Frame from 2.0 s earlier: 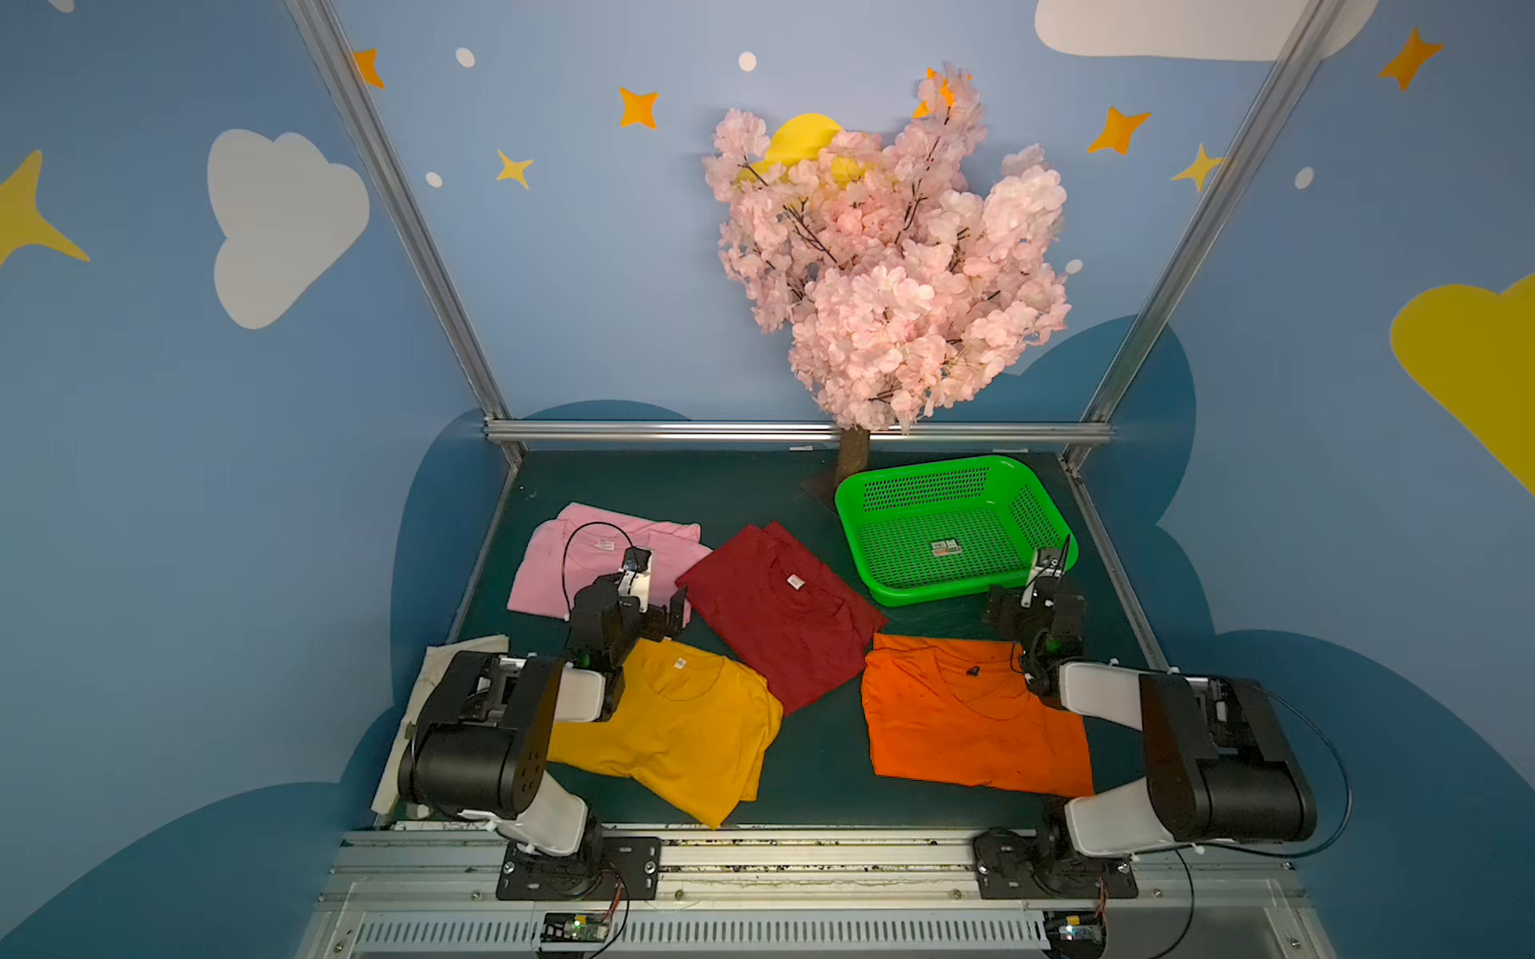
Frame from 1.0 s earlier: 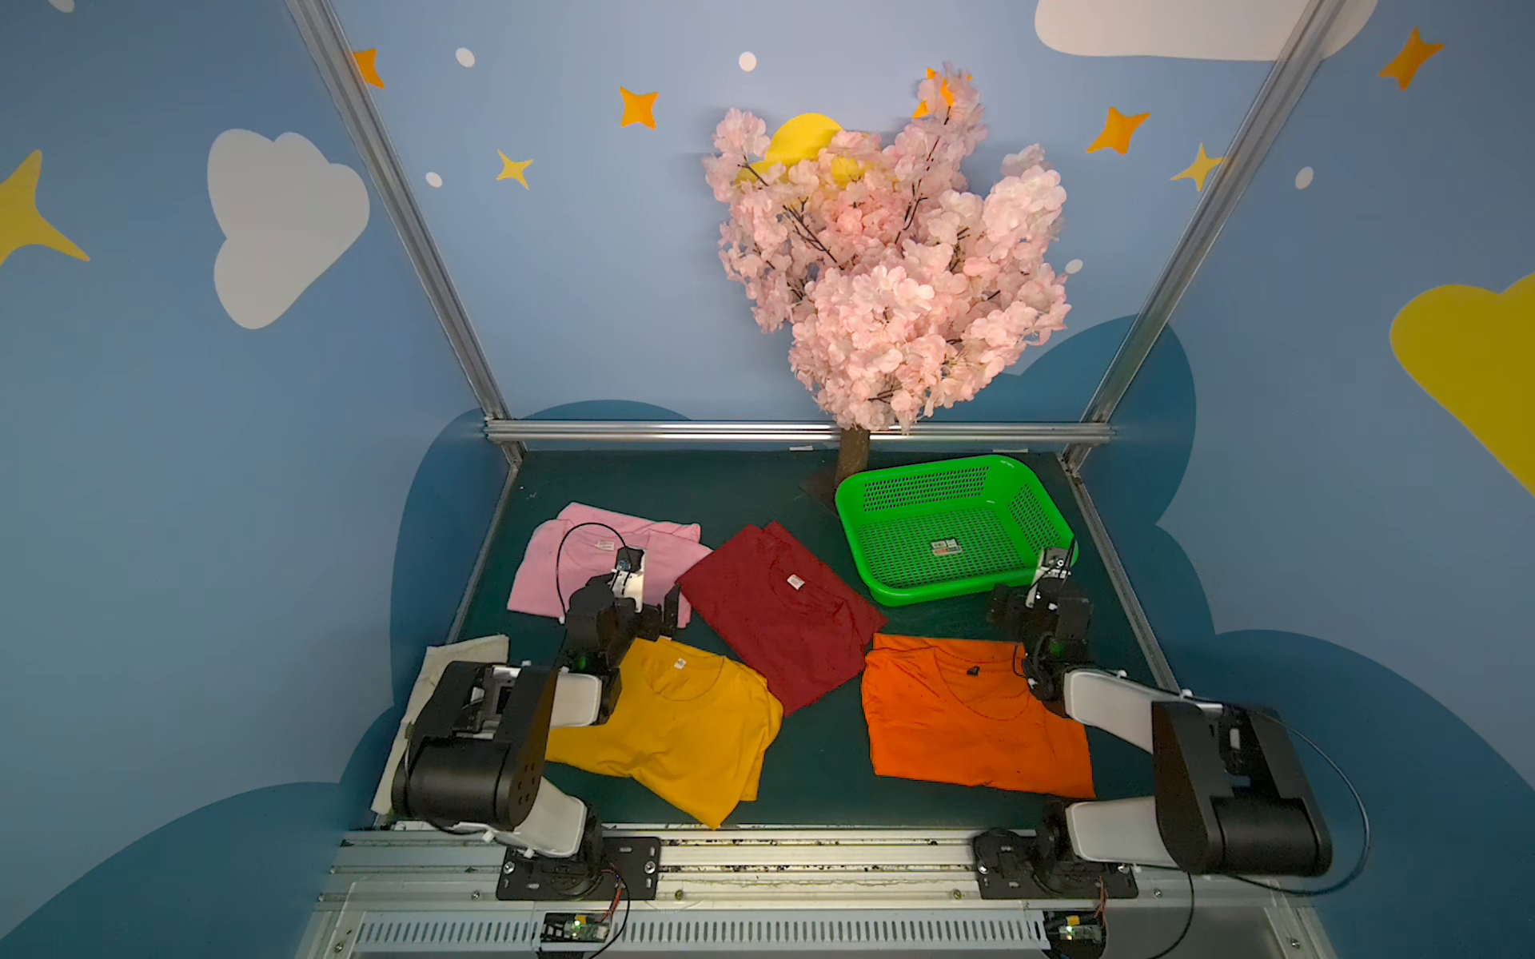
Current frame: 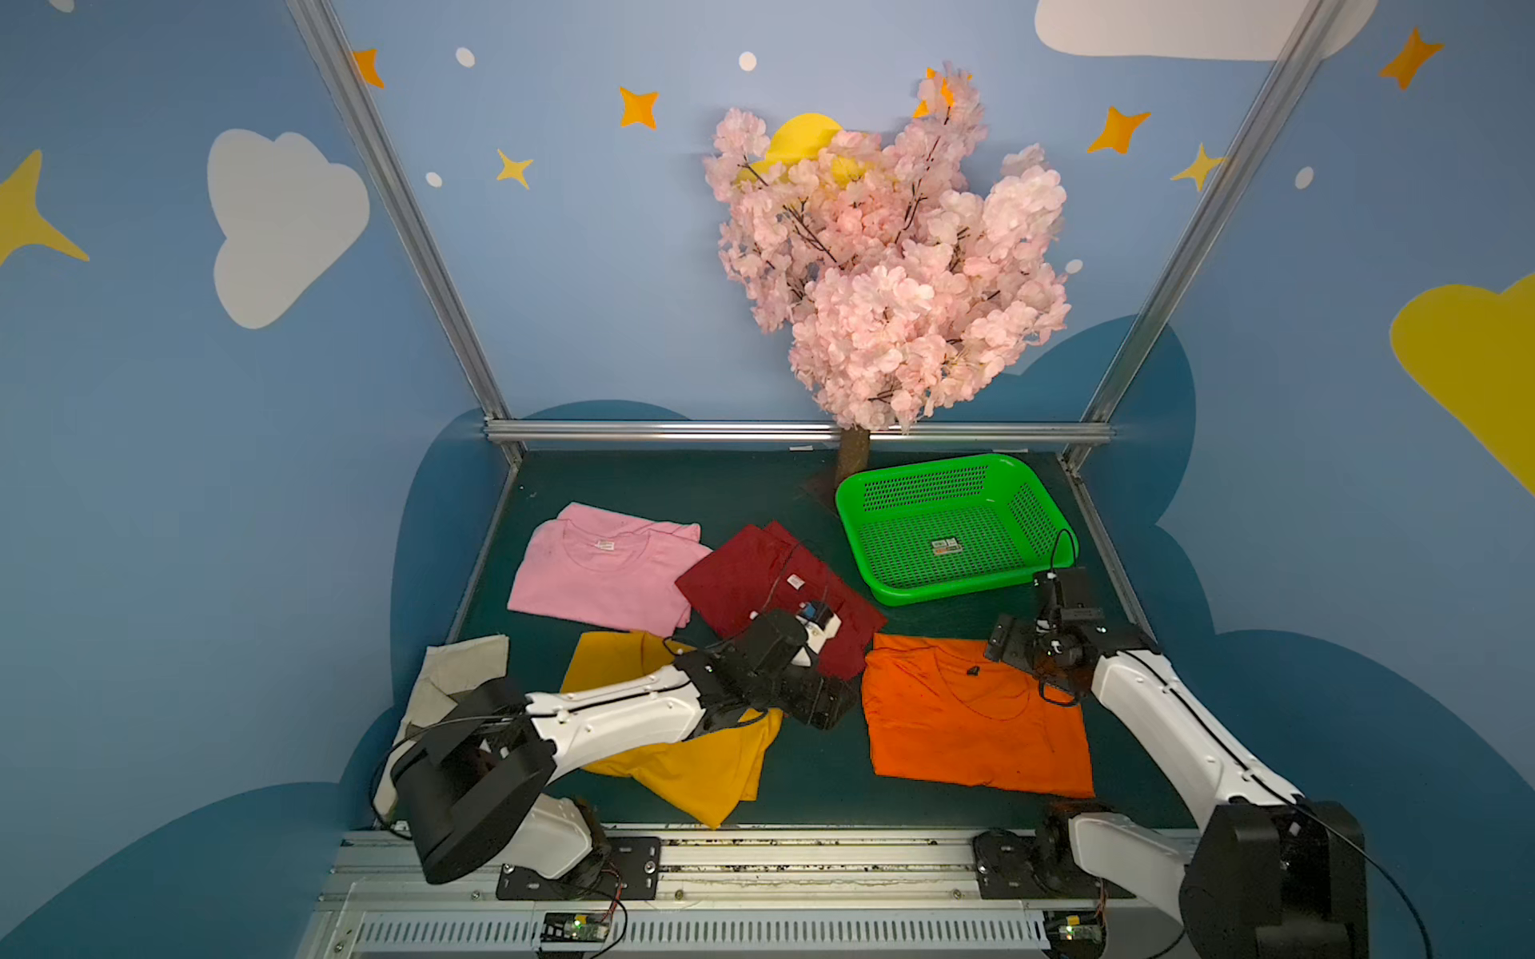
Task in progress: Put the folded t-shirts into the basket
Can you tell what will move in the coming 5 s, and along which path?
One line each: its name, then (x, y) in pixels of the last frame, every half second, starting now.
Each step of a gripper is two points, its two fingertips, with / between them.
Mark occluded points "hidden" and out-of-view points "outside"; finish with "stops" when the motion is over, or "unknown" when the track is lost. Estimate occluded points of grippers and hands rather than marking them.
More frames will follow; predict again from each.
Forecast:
orange folded t-shirt: (974, 712) (974, 712) (974, 712) (974, 712) (975, 711) (981, 712) (981, 686) (998, 597) (979, 506) (967, 512) (959, 528)
left gripper: (851, 700)/(835, 724) (893, 702)/(876, 728) (906, 676)/(889, 704) (908, 664)/(892, 692) (900, 669)/(891, 688) (898, 674)/(889, 692) (914, 655)/(907, 667) (938, 575)/(931, 587) (928, 484)/(921, 499) (916, 499)/(908, 515) (909, 519)/(897, 539)
right gripper: (1000, 623)/(991, 655) (1025, 625)/(1013, 655) (1040, 629)/(1030, 656) (1040, 639)/(1034, 662) (1036, 647)/(1036, 662) (1038, 644)/(1038, 659) (1048, 628)/(1048, 643) (1074, 561)/(1072, 575) (1043, 460)/(1041, 475) (1025, 457)/(1023, 472) (1008, 465)/(1007, 483)

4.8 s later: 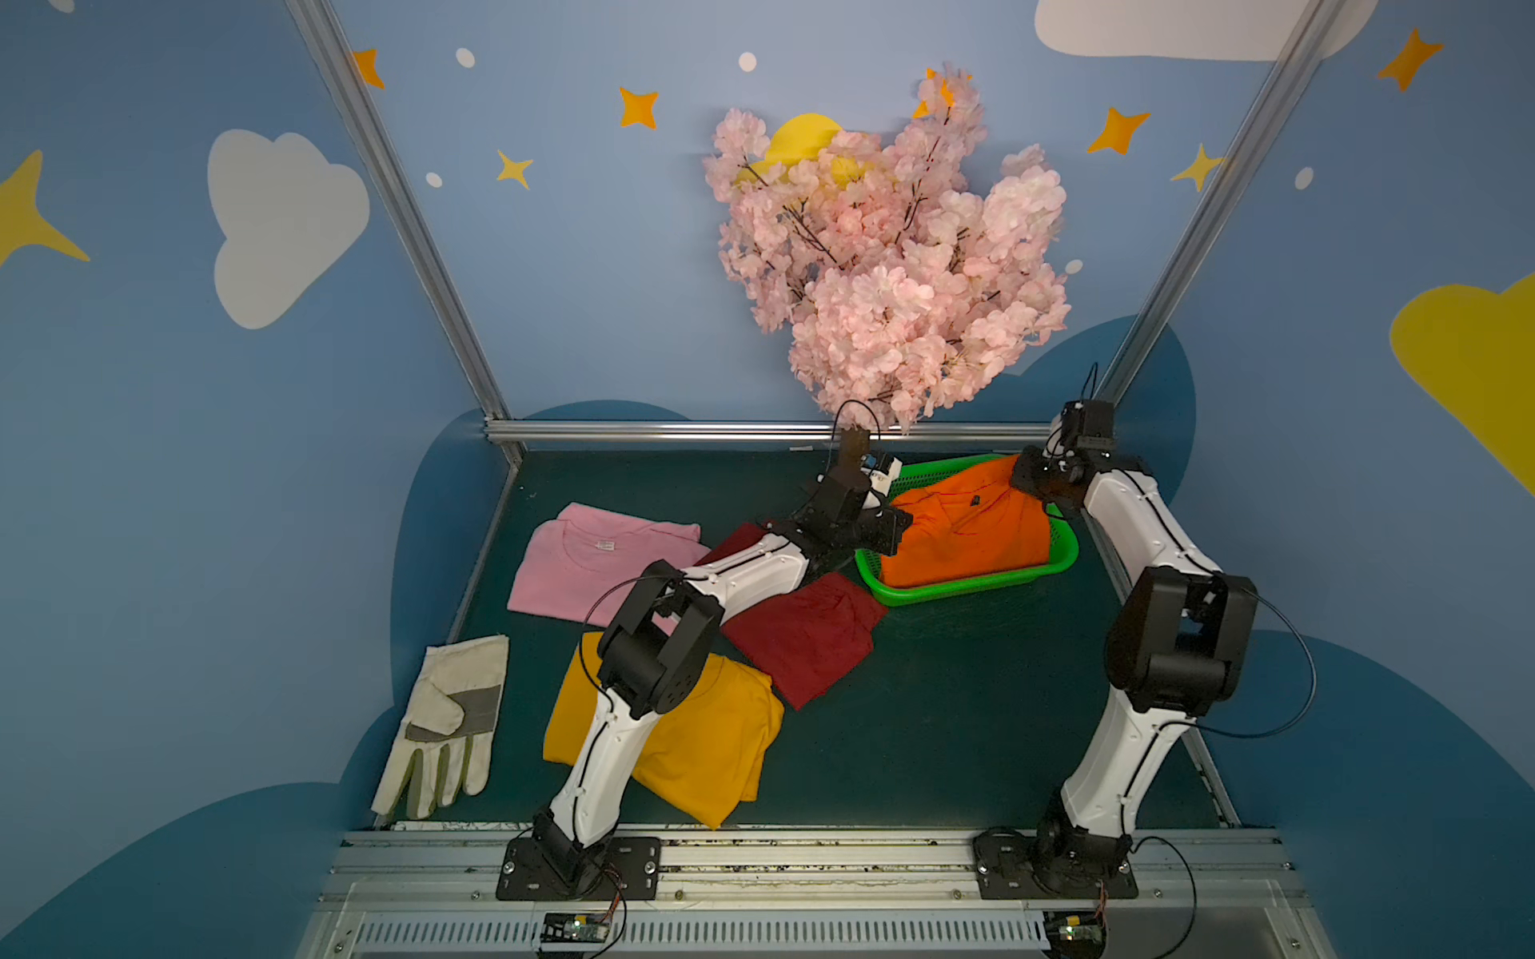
left gripper: (911, 518)/(902, 535) (905, 520)/(890, 545) (846, 558)/(832, 586) (769, 620)/(760, 650) (698, 614)/(696, 640) (643, 592)/(643, 616) (616, 599)/(616, 626) (622, 613)/(620, 636) stops
right gripper: (1014, 468)/(1014, 482) (997, 462)/(996, 485) (979, 480)/(975, 510) (889, 585)/(892, 617) (763, 688)/(775, 722) (744, 695)/(756, 729) (744, 690)/(756, 724) (745, 688)/(756, 720) (746, 690)/(754, 713) stops

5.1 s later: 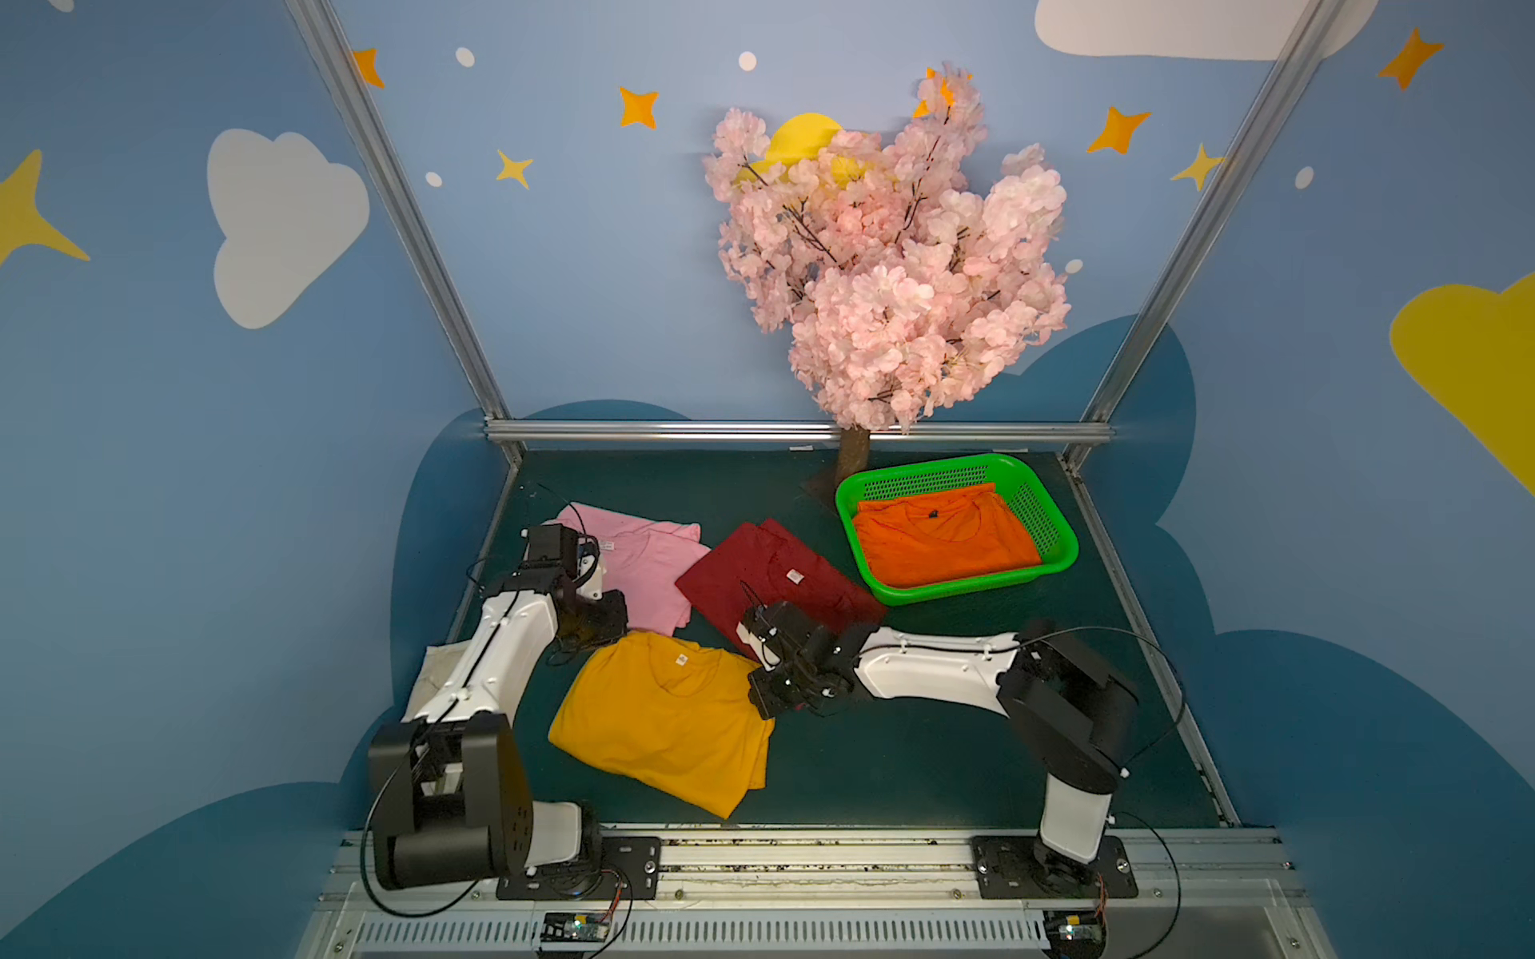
yellow folded t-shirt: (669, 717) (710, 684) (768, 646) (816, 630) (837, 640) stops
left gripper: (626, 623)/(621, 638) (637, 612)/(633, 626) (672, 599)/(667, 613) (730, 570)/(725, 585) (777, 555)/(770, 569) (796, 560)/(787, 578) stops
right gripper: (751, 683)/(758, 702) (782, 644)/(789, 662) (832, 604)/(839, 621) (890, 595)/(898, 612) (921, 613)/(926, 630) stops

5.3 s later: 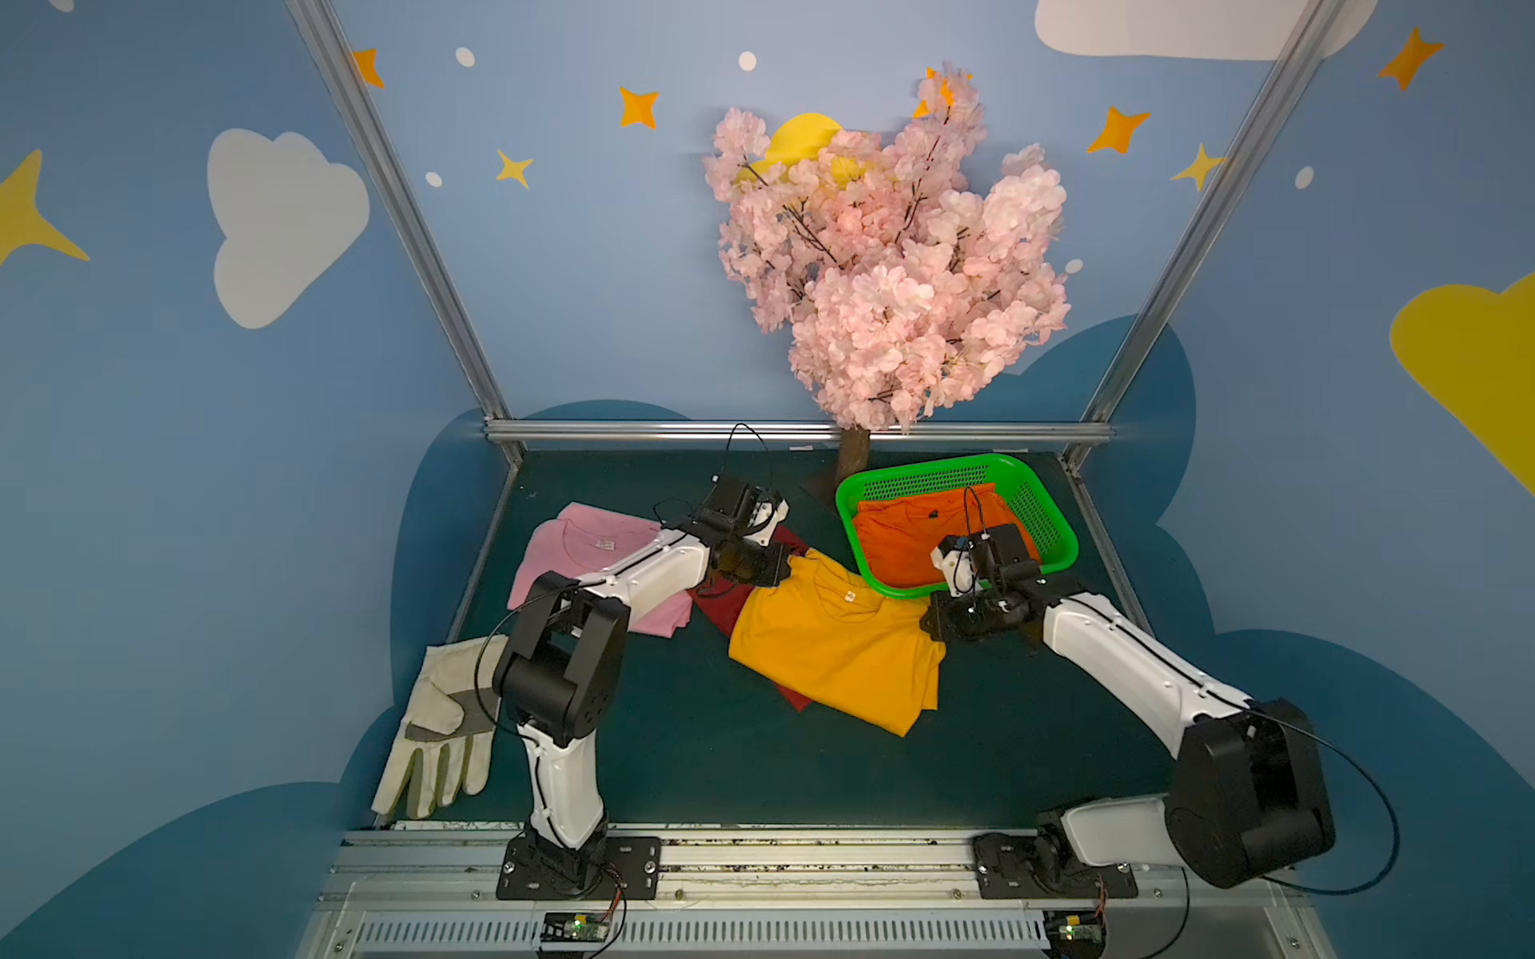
yellow folded t-shirt: (839, 643) (844, 647) (863, 655) (881, 662) (901, 668) (921, 672) (942, 677) stops
dark red folded t-shirt: (782, 609) (784, 611) (794, 621) (805, 630) (813, 636) (820, 637) stops
left gripper: (789, 566)/(782, 580) (794, 573)/(787, 587) (786, 584)/(777, 603) (777, 595)/(768, 619) (784, 604)/(774, 631) (812, 609)/(801, 638) (840, 614)/(829, 645) (871, 622)/(857, 648) (882, 622)/(869, 642) stops
right gripper: (923, 619)/(931, 633) (928, 623)/(935, 640) (947, 630)/(954, 647) (965, 636)/(972, 653) (984, 640)/(991, 657) (1003, 641)/(1008, 658) (1021, 642)/(1026, 659) stops

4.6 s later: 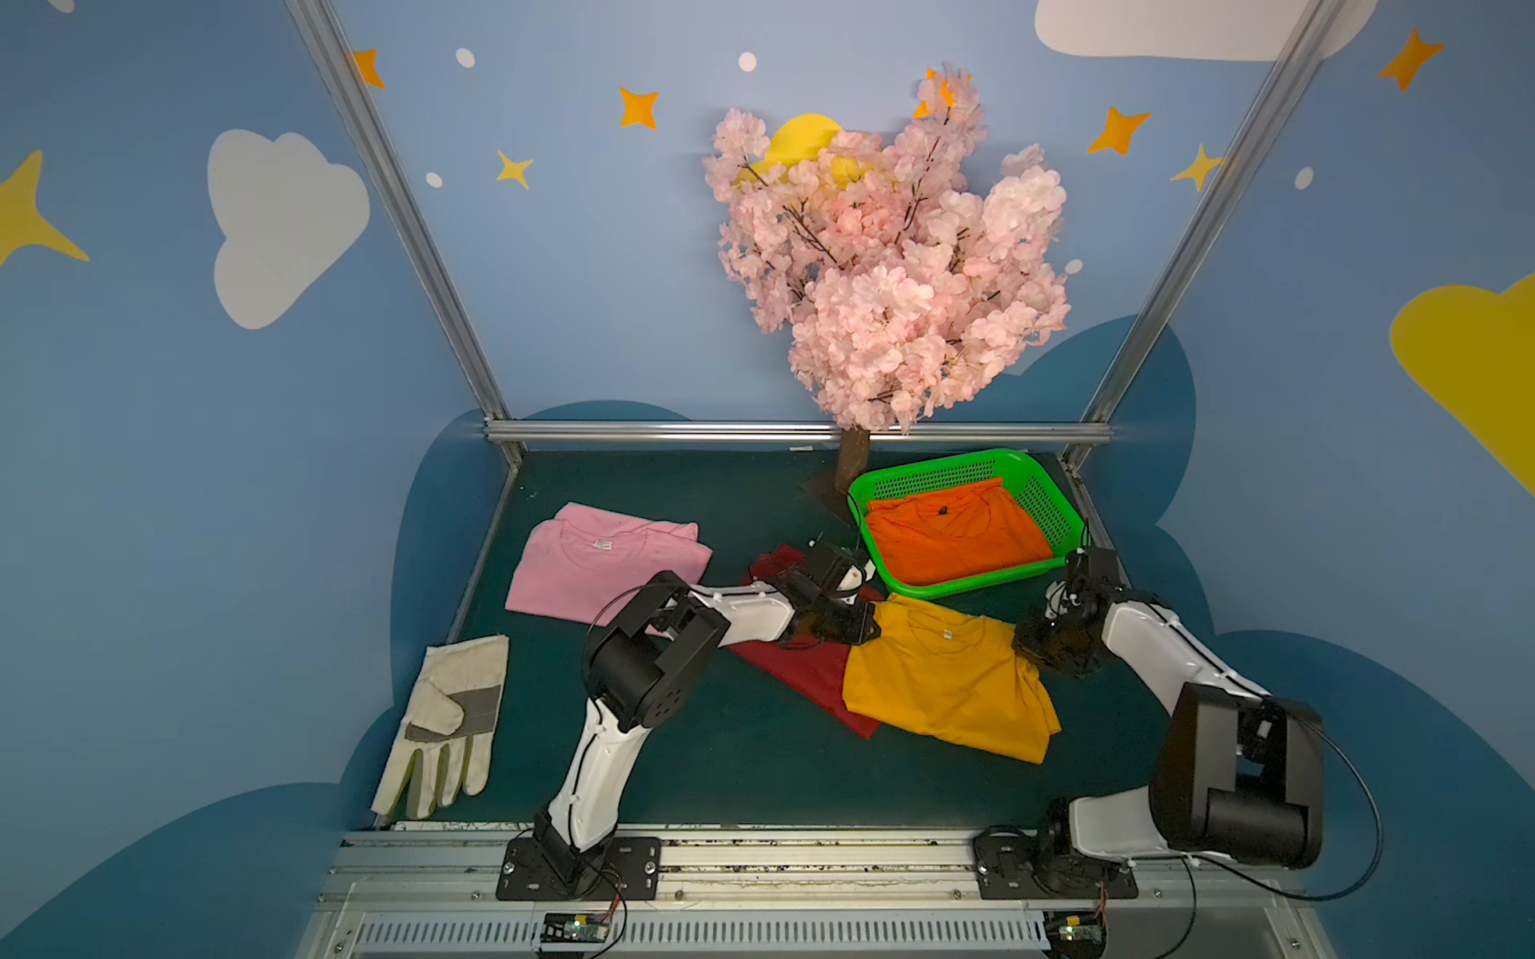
yellow folded t-shirt: (950, 676) (947, 671) (947, 673) (949, 673) (952, 672) (954, 669) (974, 680) stops
dark red folded t-shirt: (832, 638) (832, 638) (832, 638) (832, 638) (832, 638) (832, 638) (832, 638) (821, 638) (766, 625) (727, 614) (727, 614)
left gripper: (880, 626)/(871, 640) (883, 616)/(875, 631) (884, 619)/(875, 634) (888, 618)/(879, 631) (896, 610)/(886, 623) (897, 609)/(887, 621) (899, 617)/(889, 632) (864, 612)/(854, 630) (787, 595)/(779, 614) (844, 605)/(834, 629) (913, 674)/(897, 699)
right gripper: (1014, 638)/(1022, 655) (1014, 635)/(1022, 652) (1014, 634)/(1022, 651) (1015, 633)/(1022, 650) (1017, 633)/(1022, 650) (1023, 633)/(1027, 650) (1047, 639)/(1052, 656) (1059, 640)/(1064, 657) (1054, 638)/(1059, 655) (1045, 638)/(1050, 655) (1041, 638)/(1046, 655)

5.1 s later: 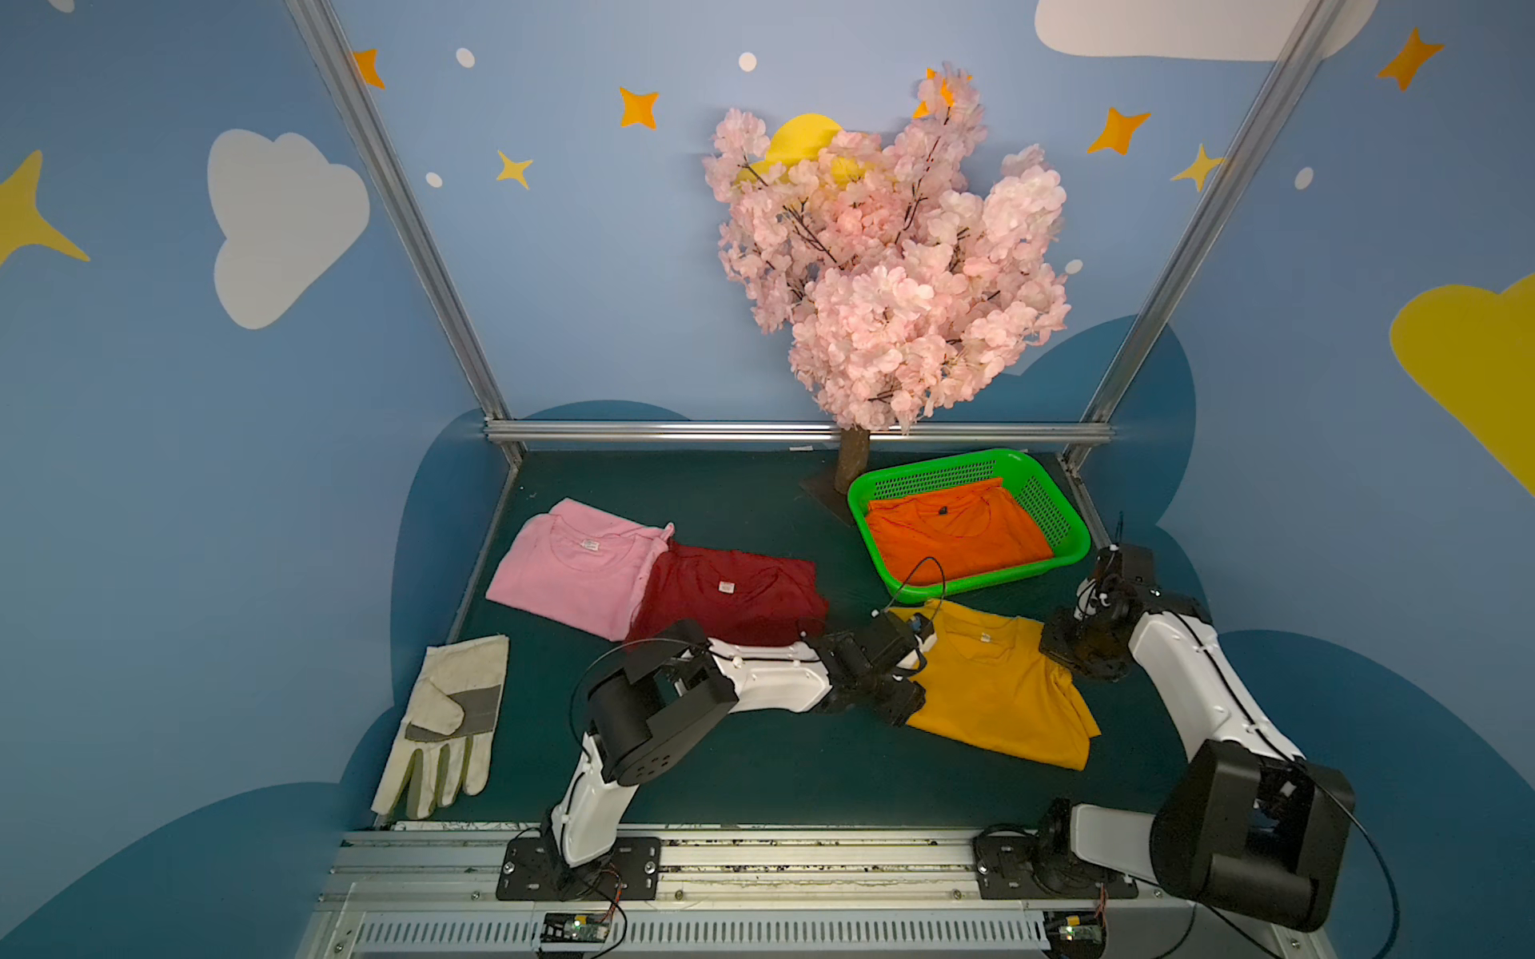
yellow folded t-shirt: (983, 681) (969, 695) (969, 695) (969, 695) (971, 653) (1002, 560) (991, 499) (983, 513) (967, 523) stops
left gripper: (923, 695)/(907, 719) (902, 721)/(880, 745) (910, 666)/(890, 695) (911, 664)/(896, 688) (915, 642)/(903, 663) (947, 551)/(937, 573) (947, 499)/(938, 523) (943, 513)/(933, 535) (923, 511)/(909, 539) (897, 540)/(881, 571) (802, 614)/(789, 643)
right gripper: (1041, 638)/(1046, 655) (1031, 640)/(1036, 657) (1029, 640)/(1034, 657) (1027, 638)/(1032, 655) (1046, 624)/(1047, 641) (1074, 529)/(1072, 546) (1046, 446)/(1046, 465) (1031, 458)/(1031, 477) (1010, 465)/(1012, 489) (991, 476)/(993, 505) (931, 566)/(932, 595)

